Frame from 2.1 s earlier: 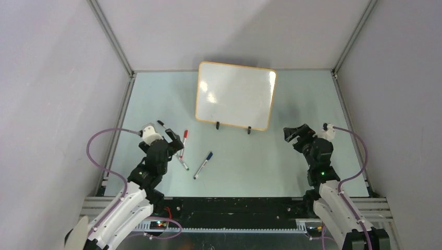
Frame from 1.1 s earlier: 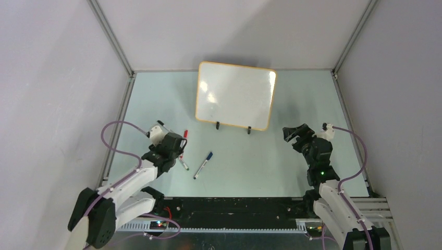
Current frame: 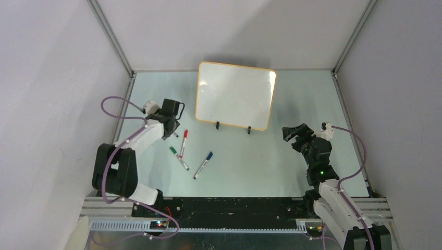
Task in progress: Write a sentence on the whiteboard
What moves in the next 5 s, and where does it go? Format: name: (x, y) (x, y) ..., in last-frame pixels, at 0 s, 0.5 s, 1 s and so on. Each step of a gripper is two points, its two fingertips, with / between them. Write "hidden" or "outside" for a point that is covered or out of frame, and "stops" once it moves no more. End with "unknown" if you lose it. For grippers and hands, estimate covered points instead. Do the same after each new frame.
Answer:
black marker: (168, 129) (168, 129) (168, 129) (168, 129) (171, 127) (171, 127) (171, 127) (171, 127) (172, 126) (173, 125) (181, 126)
robot's left gripper: (164, 134)/(171, 127) (166, 136)/(171, 130) (166, 132)/(171, 127) (168, 129)/(168, 129) (172, 128)/(172, 128) (171, 133)/(174, 128) (172, 131)/(176, 124) (172, 131)/(175, 124) (171, 128)/(173, 124) (172, 127)/(172, 127) (180, 125)/(180, 125)
robot's right gripper: (284, 128)/(296, 136) (284, 128)/(296, 137) (284, 127)/(296, 136) (284, 127)/(297, 135) (284, 127)/(297, 136) (285, 127)/(297, 135) (285, 127)/(297, 135) (285, 127)/(297, 135) (285, 127)/(298, 135) (285, 126)/(298, 135) (270, 132)/(283, 135)

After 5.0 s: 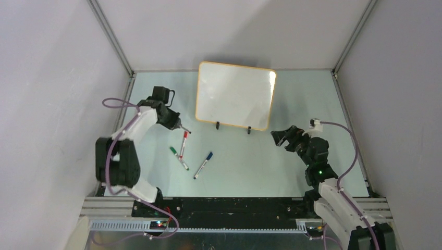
black marker: (180, 126) (208, 131) (225, 140) (233, 148) (236, 151) (237, 153) (237, 153) (244, 148) (244, 144) (241, 143) (240, 143)
black marker cap: hidden (203, 119) (225, 129) (238, 142) hidden hidden hidden hidden (257, 141) (253, 142) (253, 142)
robot's left gripper: (179, 126)/(179, 126) (210, 132)/(210, 132) (227, 145)/(227, 145) (231, 152)/(231, 152) (235, 154)/(235, 154) (236, 156)/(236, 156) (236, 157)/(236, 157) (227, 141)/(238, 155) (238, 143)/(241, 151) stops
robot's right gripper: (272, 131)/(285, 135) (246, 143)/(258, 137) (242, 133)/(252, 128) (241, 149)/(248, 145) (238, 152)/(244, 149) (238, 149)/(242, 147) (241, 150)/(241, 150) (254, 142)/(254, 142) (254, 140)/(254, 139) (250, 138)/(251, 138) (250, 139)/(250, 138)

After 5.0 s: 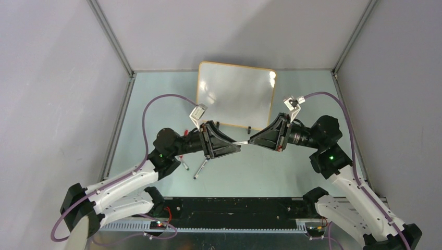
black marker: (240, 143) (240, 144) (227, 138) (202, 137) (192, 146) (188, 144) (186, 145) (182, 146) (182, 146) (185, 144) (186, 145)
black marker cap: (253, 142) (252, 142) hidden hidden hidden (243, 164) stops
yellow-framed whiteboard: (235, 96) (235, 96) (235, 96) (235, 96) (235, 96) (235, 96) (235, 96) (235, 96) (236, 96) (240, 99) (243, 109)
robot's left gripper: (241, 145)/(240, 148) (240, 146)/(240, 147) (227, 140)/(227, 140) (204, 137)/(205, 137) (194, 144)/(195, 144) (191, 142)/(192, 142) (188, 142)/(189, 142) (182, 143)/(183, 143) (183, 143)/(184, 143) (187, 143)/(187, 143) (189, 143)/(189, 143)
robot's right gripper: (250, 139)/(250, 138) (249, 140)/(249, 139) (262, 134)/(263, 134) (248, 162)/(249, 162) (244, 160)/(249, 159) (254, 137)/(266, 139) (266, 126)/(279, 128) (261, 114)/(271, 116) (261, 106)/(264, 107) (263, 116)/(263, 116) (265, 128)/(266, 128)

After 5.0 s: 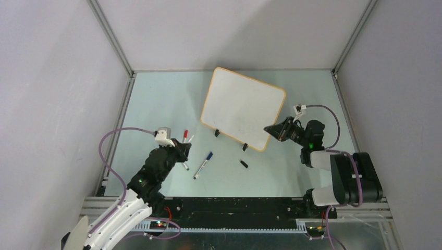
yellow-framed whiteboard: (243, 109) (246, 110) (246, 110) (246, 110) (245, 110) (233, 116) (226, 124) stops
robot's right gripper: (265, 128)/(266, 127) (268, 131)/(280, 132) (268, 122)/(281, 123) (262, 127)/(270, 126) (265, 125)/(265, 125) (256, 128)/(256, 128) (252, 131)/(253, 131) (251, 131)/(253, 129) (251, 130)/(256, 126) (254, 130)/(259, 125) (257, 129)/(262, 123)

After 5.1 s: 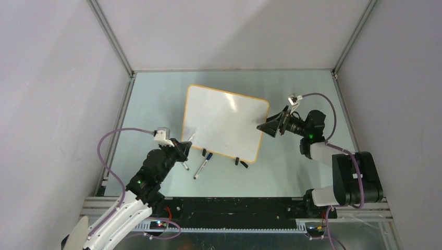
black marker: (188, 142) (188, 142) (187, 142) (187, 142) (187, 142) (187, 142) (187, 142) (184, 134) (183, 116) (186, 104) (187, 100)
robot's left gripper: (189, 142)/(190, 142) (189, 142)/(189, 142) (188, 142)/(189, 142) (188, 142)/(189, 142) (189, 143)/(189, 143) (188, 142)/(189, 142) (188, 142)/(189, 142) (187, 139)/(188, 139) (187, 113)/(187, 113) (190, 97)/(191, 97) (192, 100)/(192, 100)
robot's right gripper: (258, 125)/(263, 120) (263, 113)/(266, 111) (259, 117)/(260, 116) (257, 119)/(257, 118) stops

